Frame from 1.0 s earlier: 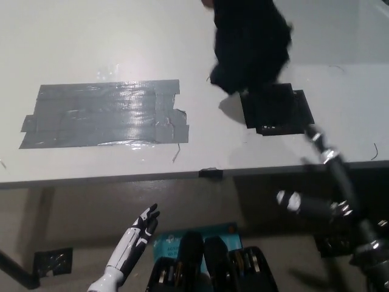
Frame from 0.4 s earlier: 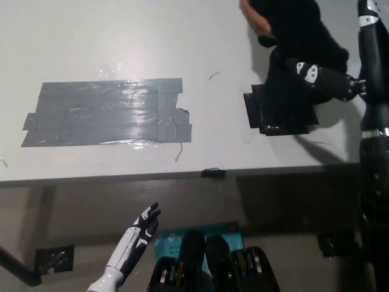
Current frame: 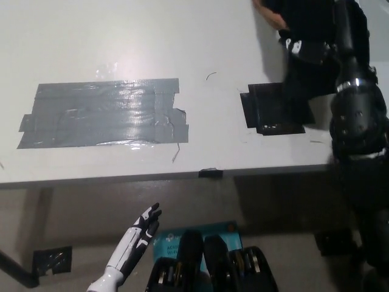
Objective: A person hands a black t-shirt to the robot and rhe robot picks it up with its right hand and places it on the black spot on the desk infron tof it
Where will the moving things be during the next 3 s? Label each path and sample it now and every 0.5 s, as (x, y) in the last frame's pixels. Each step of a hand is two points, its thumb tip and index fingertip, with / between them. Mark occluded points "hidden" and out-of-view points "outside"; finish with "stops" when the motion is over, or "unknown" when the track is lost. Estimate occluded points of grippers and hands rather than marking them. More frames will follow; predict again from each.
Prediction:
black t-shirt: (316, 44) (312, 28) (323, 32) (305, 37) (268, 88) (266, 94) (266, 97)
right robot hand: (280, 40)/(337, 0) (282, 19)/(319, 0) (305, 21)/(334, 0) (294, 20)/(313, 7) (269, 97)/(267, 40) (264, 116)/(269, 61) (259, 102)/(266, 32)
human hand: (289, 29)/(283, 16) (284, 3)/(267, 5) (292, 10)/(281, 10) outside outside outside outside

